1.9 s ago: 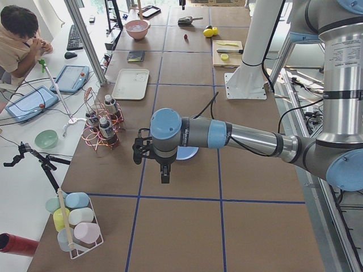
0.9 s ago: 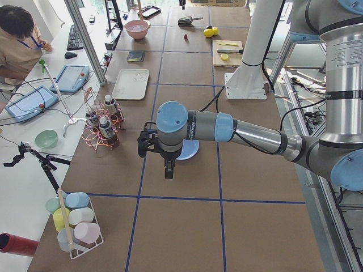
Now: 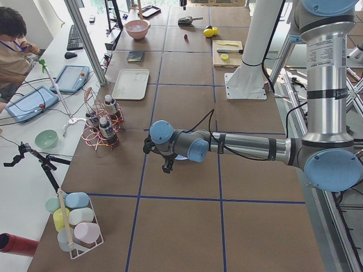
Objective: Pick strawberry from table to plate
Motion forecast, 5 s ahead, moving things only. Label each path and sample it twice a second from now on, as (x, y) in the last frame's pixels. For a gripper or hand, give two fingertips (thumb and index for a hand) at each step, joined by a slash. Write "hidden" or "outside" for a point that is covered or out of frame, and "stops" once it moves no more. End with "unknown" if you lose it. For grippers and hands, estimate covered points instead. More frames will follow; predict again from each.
blue plate: (184, 148) (183, 145) (183, 142) (182, 135) (181, 121) (180, 107) (183, 95) (186, 84) stops
hand on the right: (24, 45)/(24, 50) (26, 48)/(26, 53) (28, 51)/(27, 55) (29, 53)/(28, 57) stops
robot's left gripper: (171, 169)/(177, 152) (177, 171)/(181, 156) (178, 169)/(182, 155) (179, 165)/(182, 156) (179, 154)/(180, 154) (178, 123)/(178, 123) (187, 96)/(187, 95) (189, 93)/(188, 93) (189, 93)/(189, 93) (190, 93)/(189, 90) (189, 93)/(188, 84)
robot's right gripper: (184, 12)/(181, 9) (184, 12)/(181, 9) (184, 12)/(181, 9) (184, 12)/(181, 9) (184, 12)/(181, 9) (184, 12)/(181, 9) (184, 12)/(181, 9) (184, 13)/(181, 10) (183, 14)/(180, 11) (184, 17)/(182, 14) (186, 30)/(185, 26)

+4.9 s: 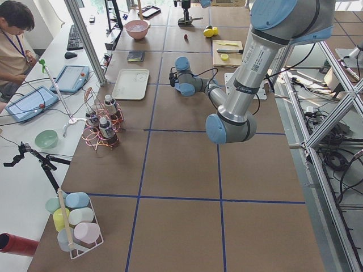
robot's left gripper: (190, 93)/(189, 85) (188, 93)/(187, 83) (188, 93)/(187, 84) (188, 94)/(187, 84) (188, 94)/(187, 84) (188, 92)/(187, 82) (185, 94)/(184, 83) (184, 100)/(184, 89) stops
robot's right gripper: (186, 26)/(185, 22) (187, 37)/(186, 32) (187, 40)/(186, 36) (186, 41)/(185, 37) (185, 40)/(185, 38) (182, 40)/(182, 39) (180, 54)/(180, 53) (184, 74)/(185, 73) (184, 84)/(186, 83) stops

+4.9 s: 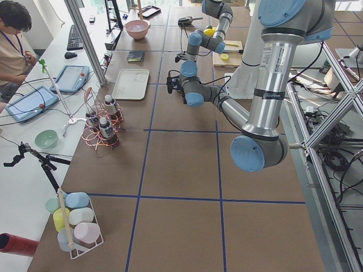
hand on the right: (26, 54)/(27, 59) (28, 54)/(29, 59) (29, 54)/(31, 59) (32, 54)/(33, 58) (34, 53)/(35, 57) stops
robot's left gripper: (184, 102)/(183, 91) (184, 102)/(184, 91) (185, 106)/(184, 95) (182, 118)/(183, 106) (175, 134)/(179, 122) (172, 154)/(179, 141) (171, 172)/(179, 156) (175, 181)/(180, 163) (181, 177)/(185, 158) (187, 182)/(190, 163) (189, 186)/(191, 166)
robot's right gripper: (185, 85)/(187, 83) (184, 85)/(187, 81) (186, 74)/(190, 69) (188, 55)/(190, 49) (186, 39)/(187, 33) (185, 23)/(184, 17) (184, 11)/(182, 7) (184, 6)/(182, 1) stops

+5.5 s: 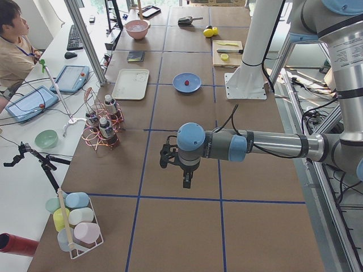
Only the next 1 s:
robot's left gripper: (187, 184)/(190, 164) (179, 180)/(182, 161) (179, 184)/(182, 164)

